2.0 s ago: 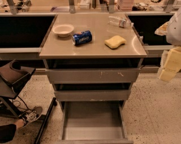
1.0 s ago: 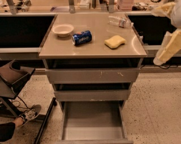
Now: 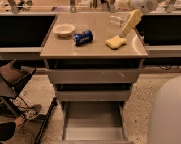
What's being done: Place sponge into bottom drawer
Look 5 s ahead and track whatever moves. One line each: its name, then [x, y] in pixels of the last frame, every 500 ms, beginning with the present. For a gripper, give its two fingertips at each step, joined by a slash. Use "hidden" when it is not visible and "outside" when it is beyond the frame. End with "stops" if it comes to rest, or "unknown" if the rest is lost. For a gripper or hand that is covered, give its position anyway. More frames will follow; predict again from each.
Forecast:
robot gripper: [121, 36]/[115, 5] [120, 31]/[114, 1] [120, 34]/[120, 7] [122, 39]/[126, 17] [121, 42]/[126, 25] [121, 45]/[127, 33] [121, 46]/[127, 36] [111, 49]/[116, 37] [108, 48]/[114, 37] [107, 48]/[112, 39] [108, 46]/[111, 40]

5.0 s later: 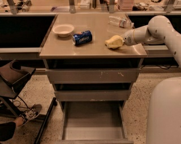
yellow sponge: [115, 42] [117, 42] [122, 44] [121, 44] [120, 43] [132, 31] [145, 27] [150, 34] [147, 45] [140, 57] [133, 69]
robot gripper: [108, 46]/[111, 40] [110, 47]/[113, 41] [116, 48]/[118, 42] [116, 47]/[118, 41] [115, 46]/[117, 41] [127, 34]/[129, 27] [140, 32]/[143, 23] [144, 42]/[147, 29] [140, 54]/[144, 39] [133, 66]/[137, 51] [126, 79]/[130, 64]

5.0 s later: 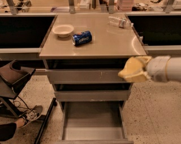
yellow sponge: [133, 69] [118, 97] [110, 118] [109, 119] [108, 119] [106, 120] [104, 122] [102, 123] [100, 124] stops
robot gripper: [126, 79]/[130, 64] [112, 105]/[117, 91] [105, 125]/[110, 114] [104, 125]/[109, 114] [103, 125]/[108, 115] [102, 125]/[106, 116] [101, 126]/[104, 118] [99, 127]/[102, 120] [96, 128]/[100, 121] [96, 128]/[100, 121] [96, 128]/[100, 120]

